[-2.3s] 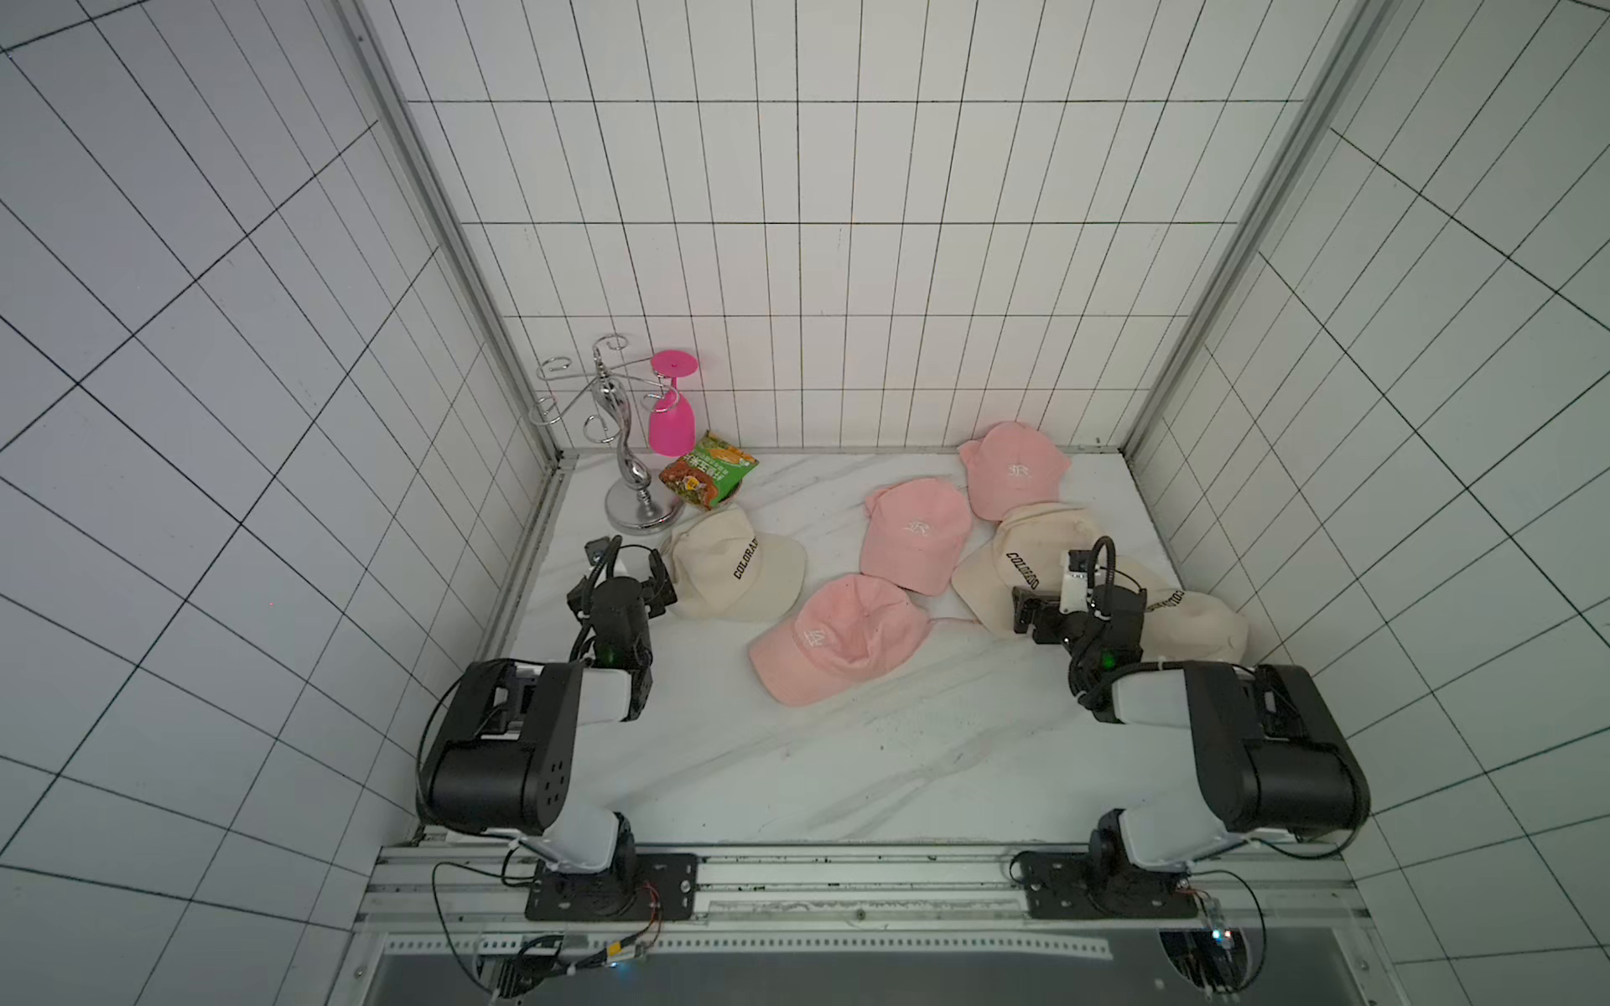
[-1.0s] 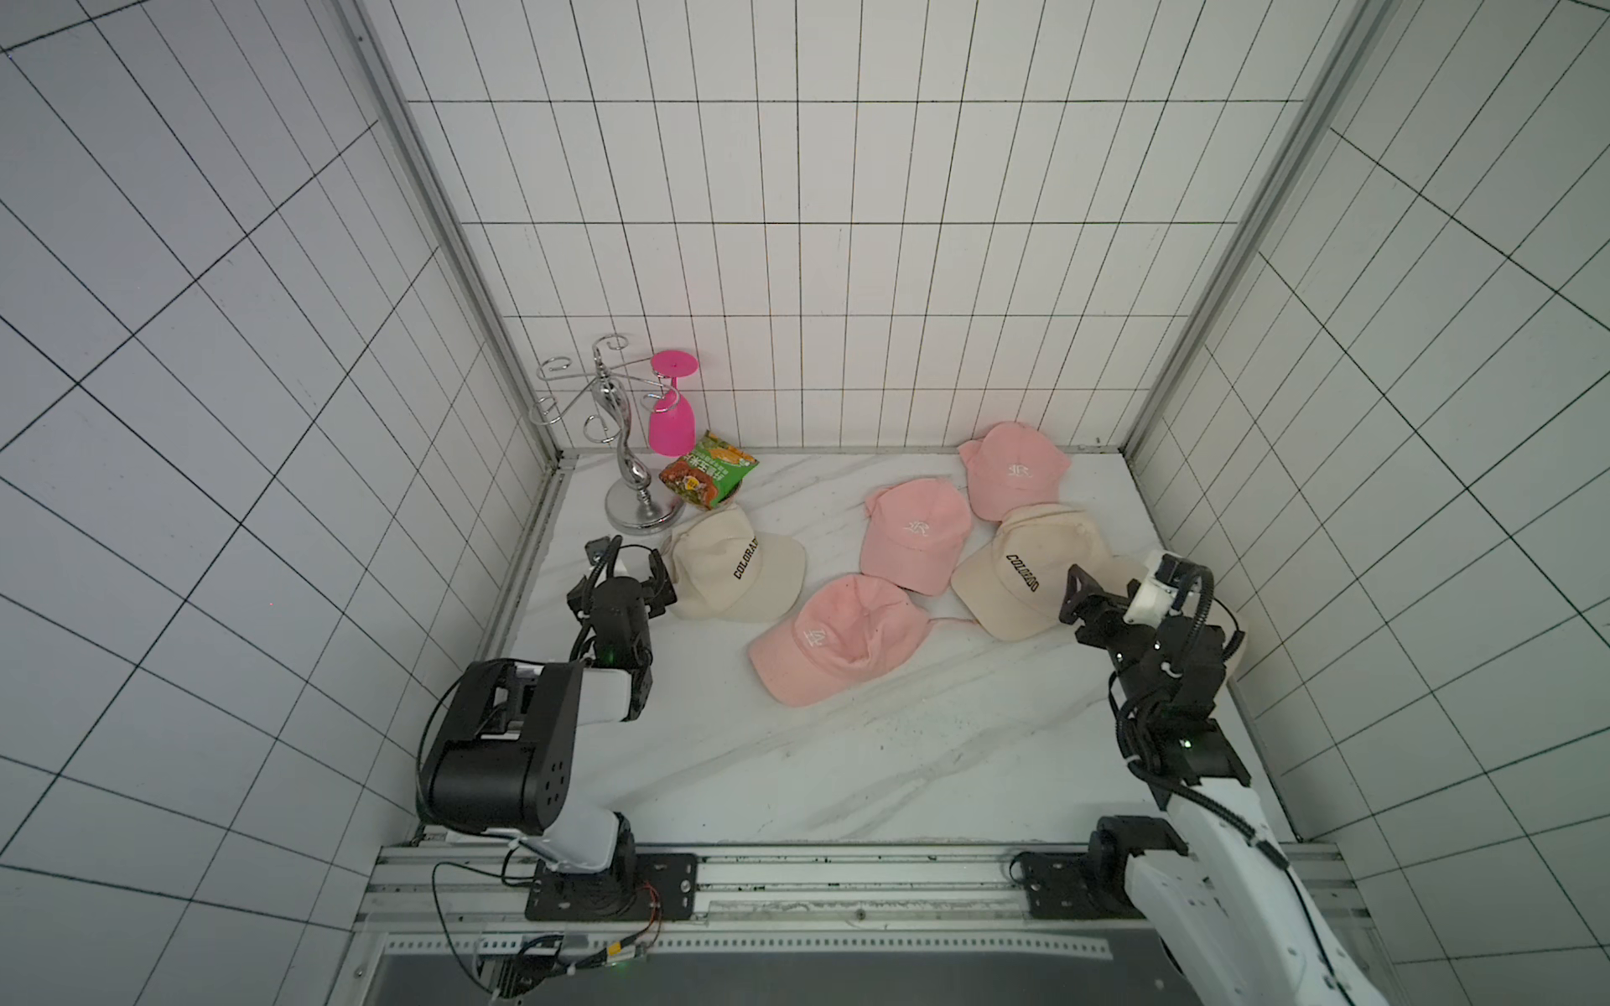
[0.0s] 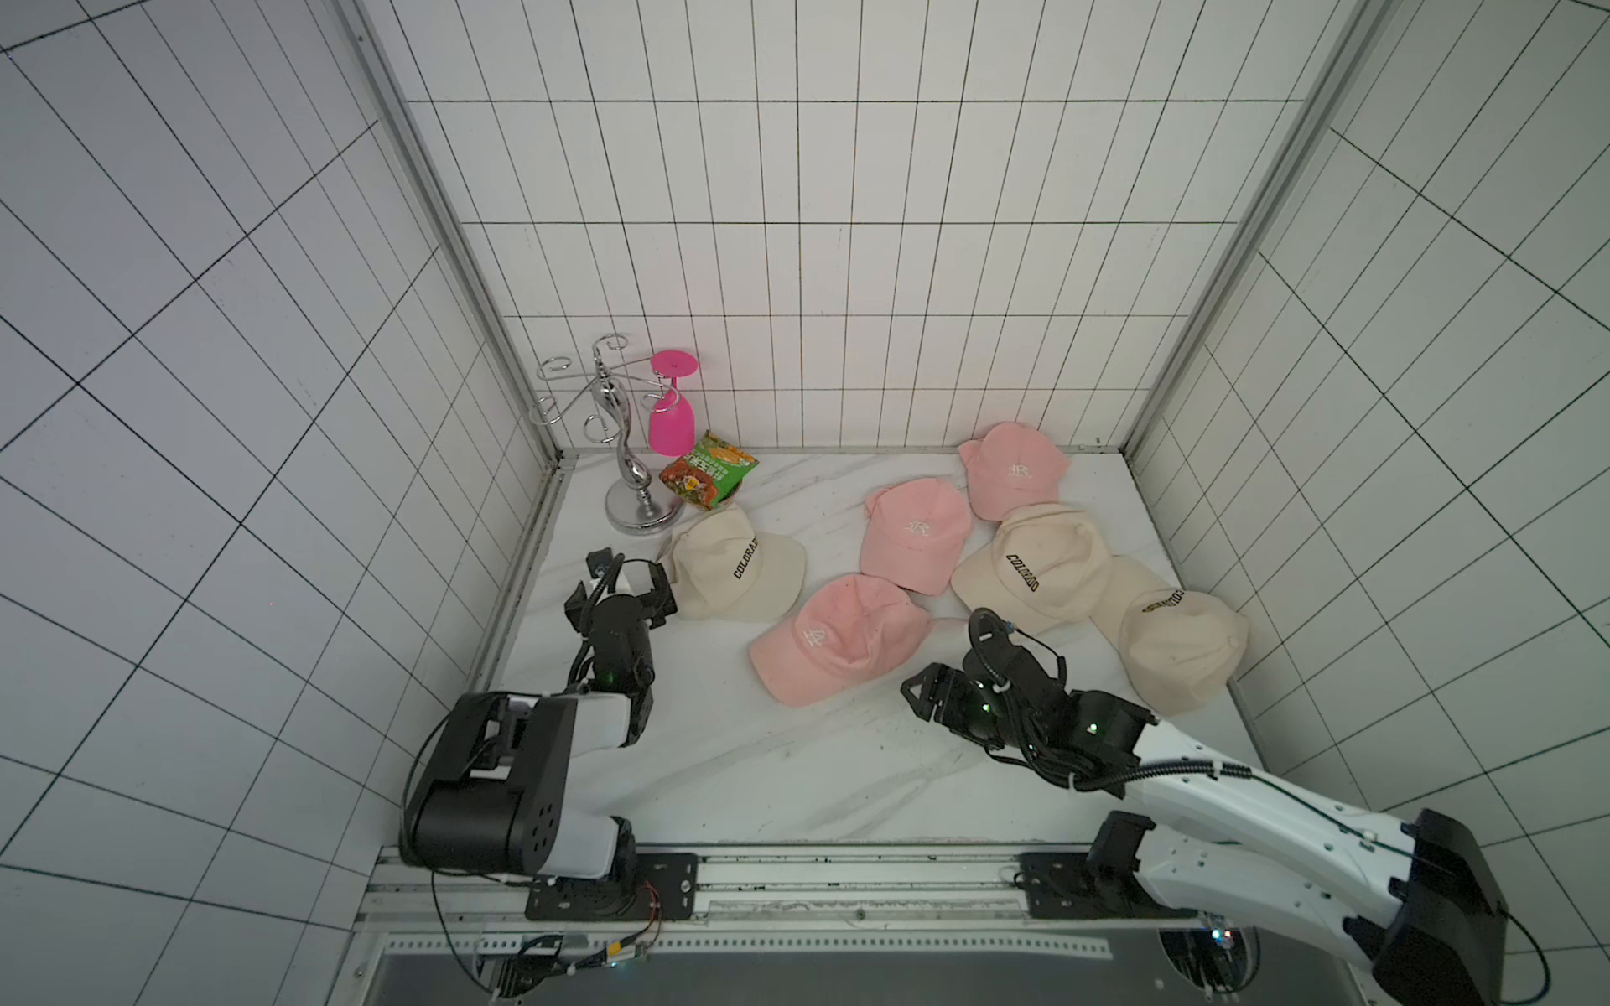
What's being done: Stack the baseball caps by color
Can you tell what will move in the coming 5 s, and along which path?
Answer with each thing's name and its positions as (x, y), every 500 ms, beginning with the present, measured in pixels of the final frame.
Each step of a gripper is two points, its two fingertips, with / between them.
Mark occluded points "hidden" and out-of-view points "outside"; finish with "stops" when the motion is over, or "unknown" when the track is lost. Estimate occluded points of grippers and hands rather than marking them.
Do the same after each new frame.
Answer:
pink baseball cap: (840, 636) (840, 636) (840, 636) (849, 649) (862, 665) (847, 680) (847, 676) (848, 680) (839, 698) stops
robot's left gripper: (588, 584)/(650, 566) (672, 551)/(732, 543) (737, 627)/(796, 620) (725, 627)/(786, 620) (775, 629)/(829, 630) (797, 621)/(836, 621) (832, 632)/(841, 634) (805, 643)/(806, 643) (787, 686)/(789, 686) (784, 690)/(787, 688) (781, 698)/(803, 687)
robot's right gripper: (905, 687)/(944, 707) (917, 643)/(958, 666) (873, 638)/(911, 657) (893, 653)/(895, 653) (910, 664)/(912, 663) (892, 697)/(893, 697) (893, 690)/(894, 690) (912, 665)/(913, 665) (899, 680)/(901, 680) (883, 678)/(893, 677) (867, 656)/(894, 654)

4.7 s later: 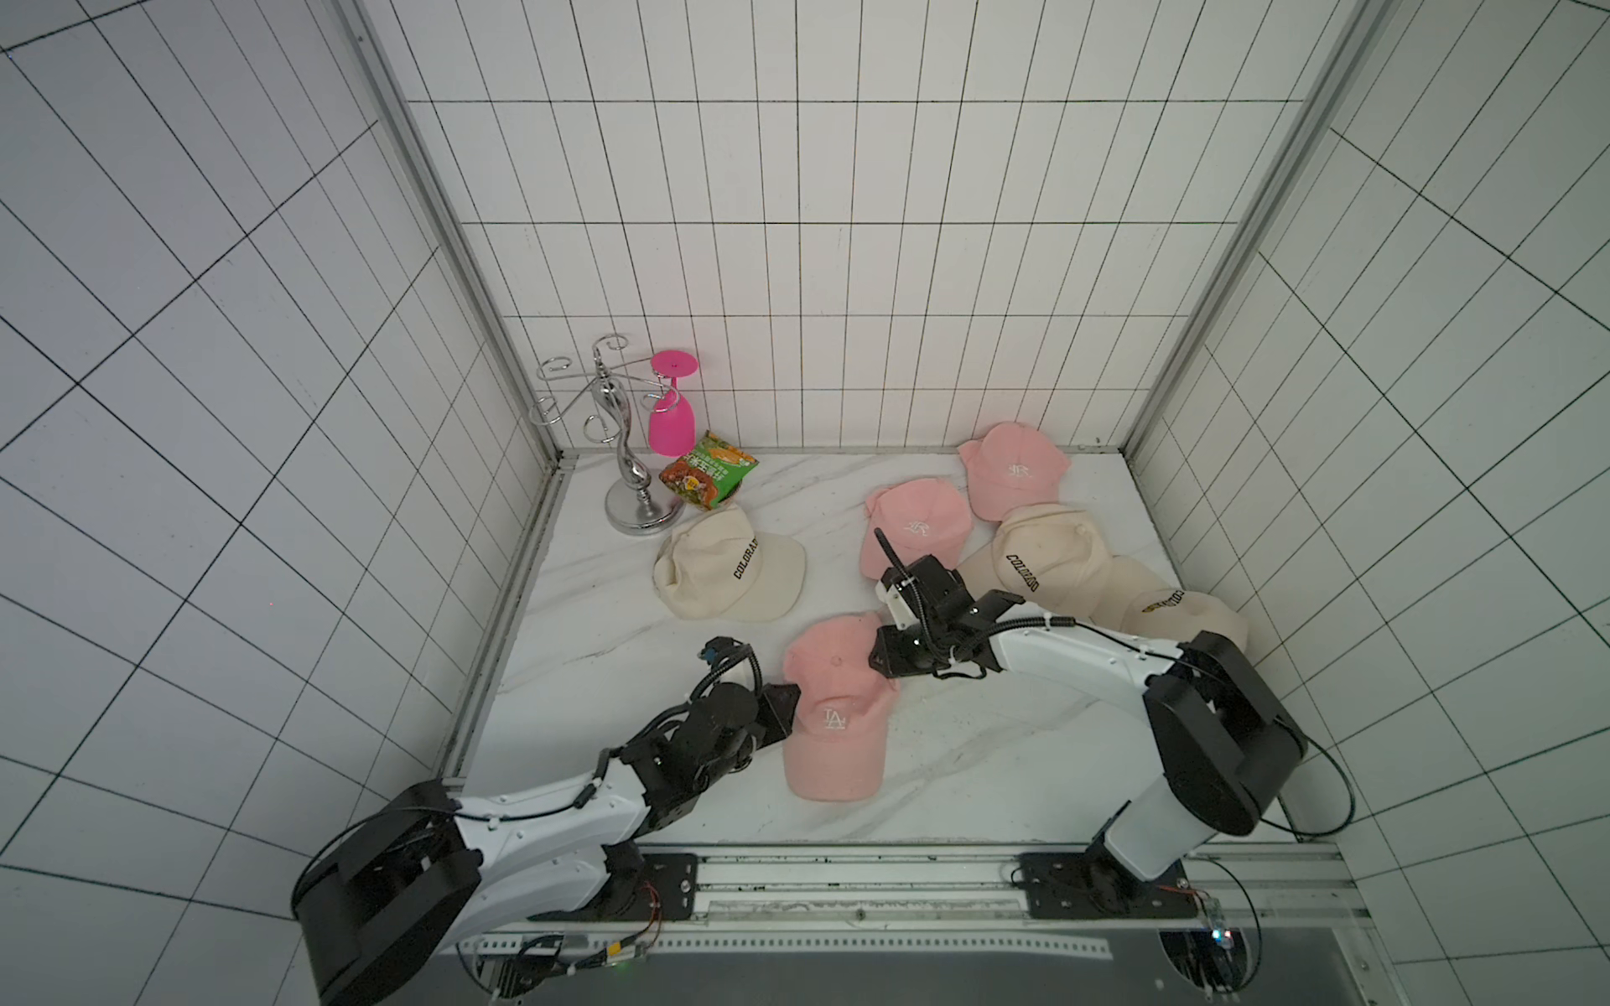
pink baseball cap: (916, 533) (916, 533) (914, 533) (910, 532) (909, 529) (953, 515) (984, 538) (988, 534) (991, 532) (976, 542) (923, 579)
robot's left gripper: (790, 693)/(798, 689) (764, 690)/(797, 679) (758, 673)/(800, 673) (754, 680)/(803, 683) (752, 678)/(800, 679) (736, 654)/(785, 651) (728, 612)/(772, 595) (750, 620)/(793, 608) (748, 620)/(792, 609) (749, 571)/(796, 569) (805, 536)/(849, 559)
robot's right gripper: (869, 663)/(885, 662) (899, 609)/(930, 612) (985, 530)/(1010, 549) (957, 509)/(978, 524) (960, 518)/(961, 518) (968, 478)/(969, 478) (978, 486)/(989, 490) (1033, 507)/(1060, 524) (1029, 506)/(1031, 508) (1024, 462)/(1026, 463) (952, 528)/(954, 528)

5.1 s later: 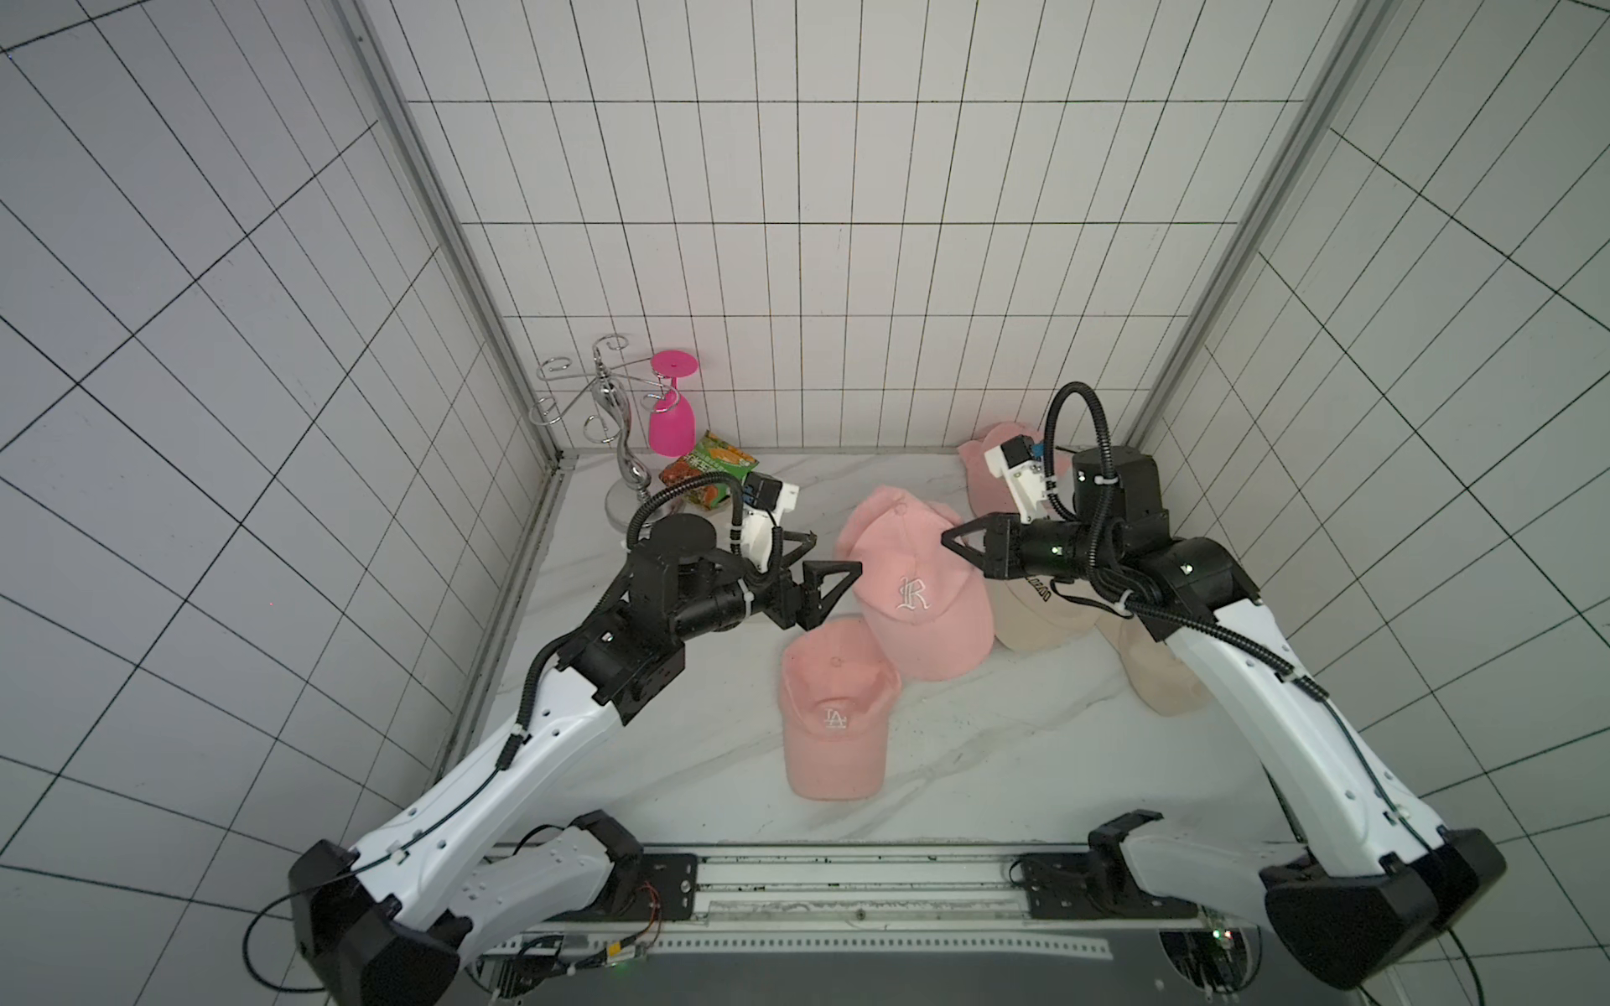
pink baseball cap: (916, 583) (896, 596) (873, 626) (859, 673) (856, 689) (851, 687) (840, 693) (824, 700) stops
robot's left gripper: (815, 540)/(858, 566) (838, 573)/(848, 579) (822, 582)/(824, 583) (801, 618)/(803, 618) (780, 635)/(785, 635) (804, 643)/(818, 643) (803, 649)/(805, 649) (776, 652)/(777, 652) (771, 667)/(773, 667) (750, 666)/(788, 655) (718, 595)/(770, 597)
robot's right gripper: (944, 537)/(946, 537) (925, 556)/(927, 556) (926, 580)/(928, 580) (908, 622)/(910, 622) (900, 643)/(902, 643) (895, 639)/(897, 639) (890, 653)/(892, 654) (873, 651)/(874, 652) (863, 656)/(866, 657) (866, 643)/(896, 649) (980, 529)/(1005, 552)

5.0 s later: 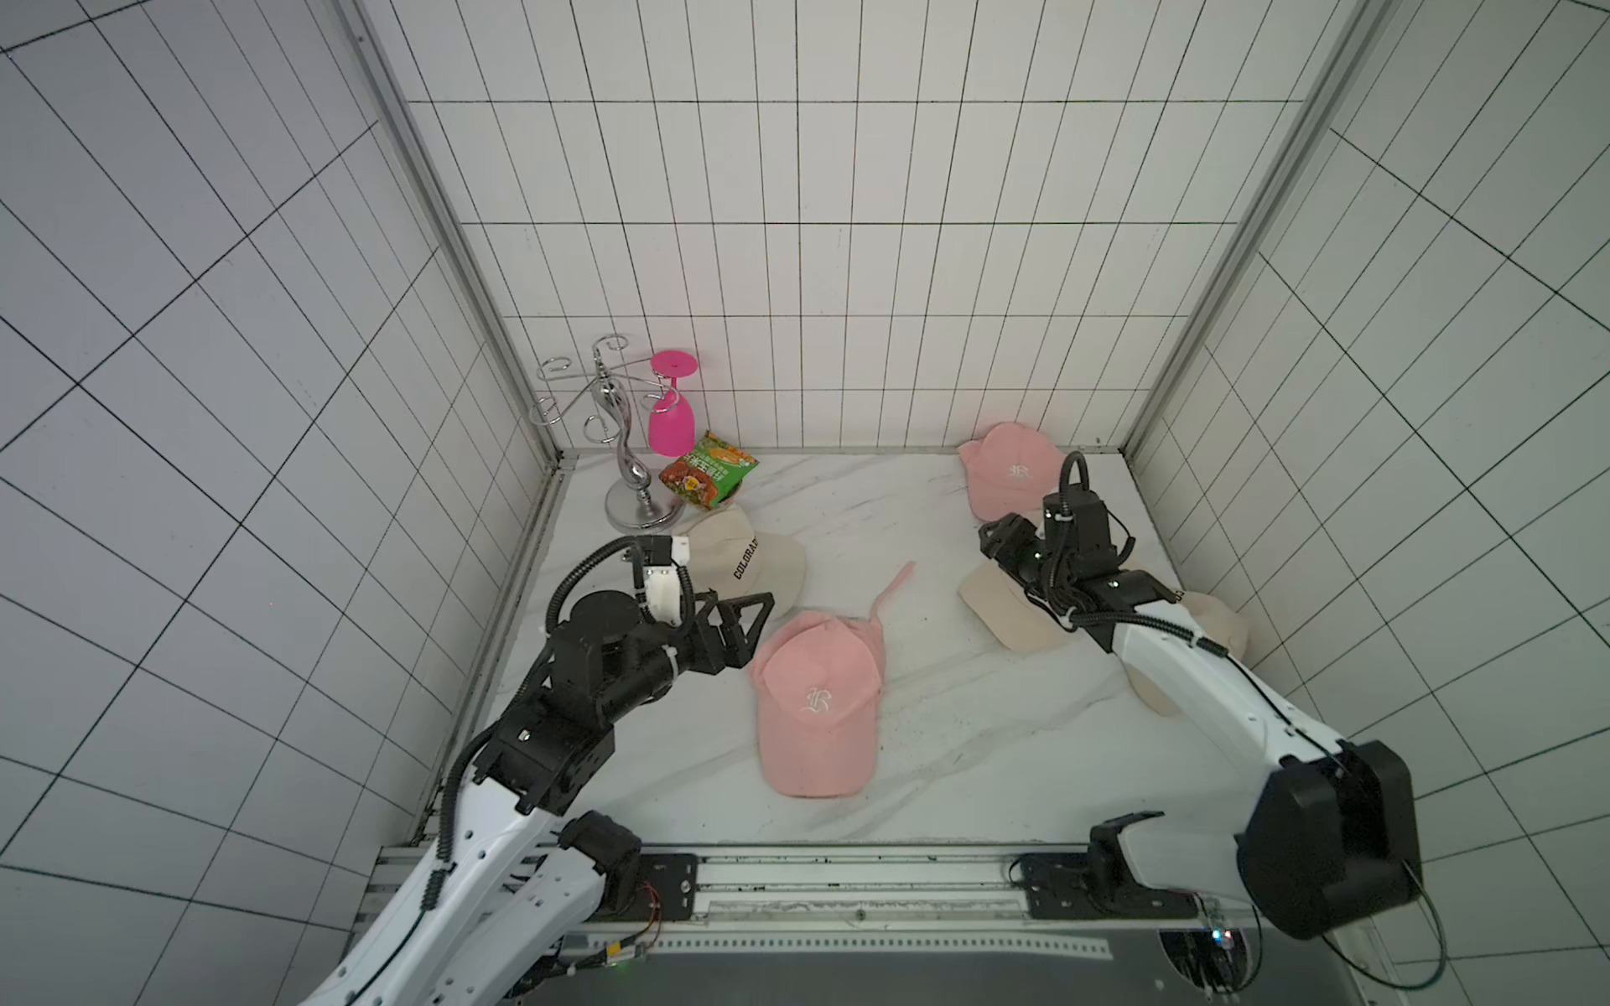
pink baseball cap: (1011, 470) (1011, 470) (1011, 470) (1011, 470) (1011, 470) (1010, 467) (1005, 460) (998, 457) (974, 444) (948, 443) (908, 498)
robot's left gripper: (718, 595)/(770, 597) (718, 577)/(775, 591) (720, 579)/(774, 593) (715, 577)/(768, 588) (712, 576)/(765, 586) (711, 576)/(763, 584) (708, 577)/(759, 583) (708, 576)/(759, 582) (706, 577)/(757, 580) (743, 539)/(778, 533) (800, 505)/(815, 494)
robot's right gripper: (980, 529)/(1005, 552) (978, 483)/(992, 510) (990, 482)/(1003, 517) (999, 485)/(1006, 526) (1004, 497)/(1007, 536) (1013, 493)/(1014, 501) (1012, 467)/(1013, 476) (1005, 475)/(1005, 477) (1001, 429)/(1001, 430) (985, 526)/(986, 525) (963, 586)/(963, 585)

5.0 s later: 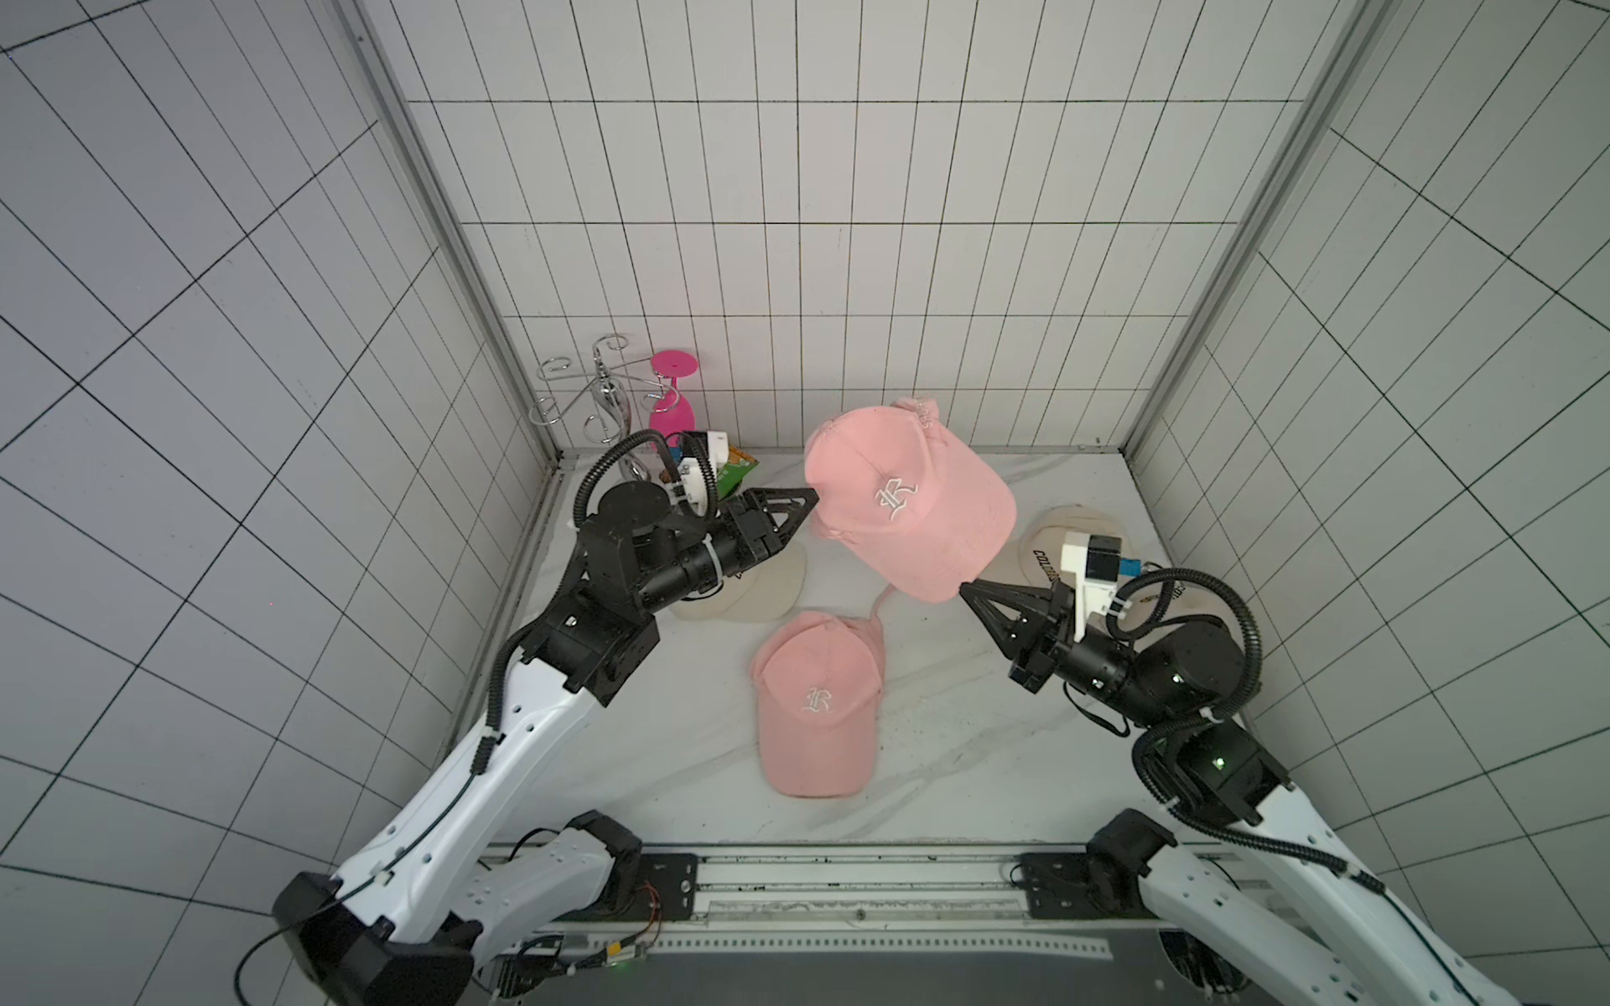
pink baseball cap: (908, 498) (898, 516) (833, 604) (828, 626) (828, 626) (828, 626) (828, 628) (838, 620) (852, 613) (855, 619) (851, 629)
robot's left gripper: (800, 505)/(815, 494) (813, 493)/(814, 493) (791, 507)/(792, 508) (758, 572)/(777, 567) (779, 567)/(804, 560) (801, 585)/(806, 584) (804, 584)/(805, 583) (800, 568)/(802, 567) (796, 540)/(811, 539) (804, 582)/(822, 579) (815, 566)/(817, 566)
robot's right gripper: (963, 586)/(963, 585) (934, 614)/(935, 613) (951, 635)/(951, 634) (927, 645)/(936, 643) (895, 600)/(914, 607) (873, 595)/(878, 597) (868, 587)/(877, 590) (872, 581)/(873, 581) (888, 555)/(888, 555) stops

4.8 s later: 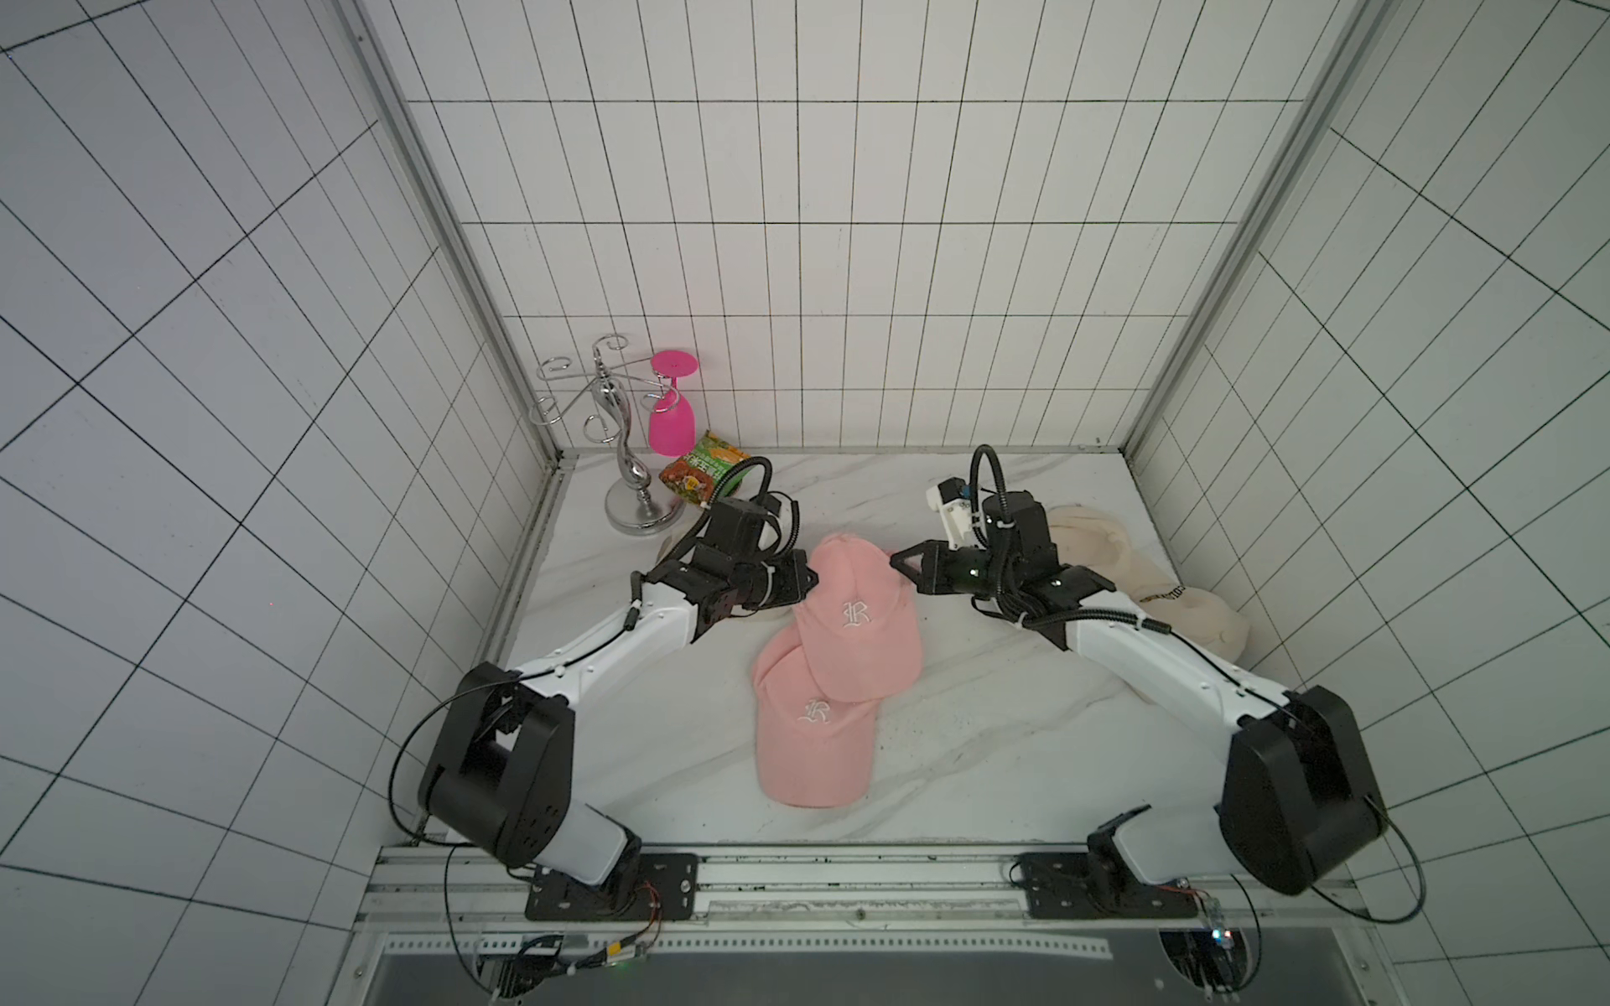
pink baseball cap: (855, 619) (842, 651) (821, 691) stops
robot's left gripper: (816, 580)/(818, 579) (803, 595)/(804, 594) (774, 651)/(776, 651) (777, 645)/(779, 644) (780, 638)/(782, 638) (782, 639)/(784, 639) (783, 646)/(784, 646) (779, 649)/(781, 649) (751, 649)/(795, 643) (712, 571)/(772, 567) (699, 533)/(755, 529)
robot's right gripper: (891, 560)/(892, 560) (895, 584)/(896, 584) (883, 638)/(884, 638) (874, 648)/(891, 646) (855, 654)/(878, 649) (848, 648)/(868, 643) (862, 648)/(864, 647) (859, 660)/(860, 660) (845, 663)/(867, 661) (961, 587)/(997, 607) (1081, 554)/(1103, 592)

